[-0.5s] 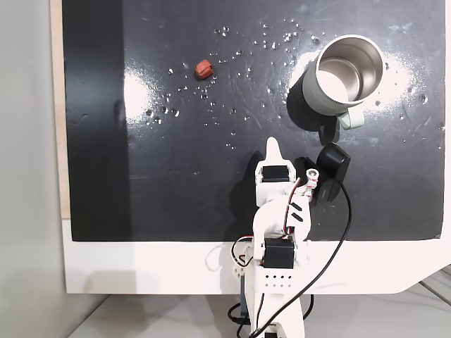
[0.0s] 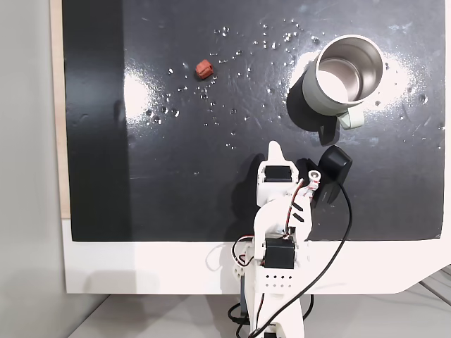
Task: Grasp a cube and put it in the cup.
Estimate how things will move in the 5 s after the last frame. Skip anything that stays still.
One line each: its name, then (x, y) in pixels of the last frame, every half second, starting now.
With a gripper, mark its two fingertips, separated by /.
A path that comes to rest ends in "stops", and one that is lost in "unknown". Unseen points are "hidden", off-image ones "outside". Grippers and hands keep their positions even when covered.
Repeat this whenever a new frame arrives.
gripper: (277, 145)/(277, 145) (272, 146)/(272, 146) (250, 123)/(250, 123) (239, 93)/(239, 93) (211, 91)/(211, 91) (196, 95)/(196, 95) (207, 77)/(207, 77) (204, 72)/(204, 72) (206, 77)/(202, 49) (209, 80)/(204, 51) (210, 82)/(206, 55)

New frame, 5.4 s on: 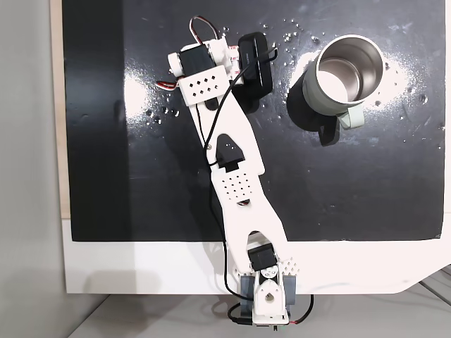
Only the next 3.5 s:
small red cube: hidden hidden hidden hidden hidden (370, 76) (371, 70) (328, 97)
gripper: (211, 82)/(208, 67) (211, 83)/(210, 76) (204, 65)/(203, 58) (211, 57)/(210, 49) (295, 64)/(298, 56) (372, 82)/(377, 75) (374, 77)/(382, 65) (370, 74)/(388, 45)

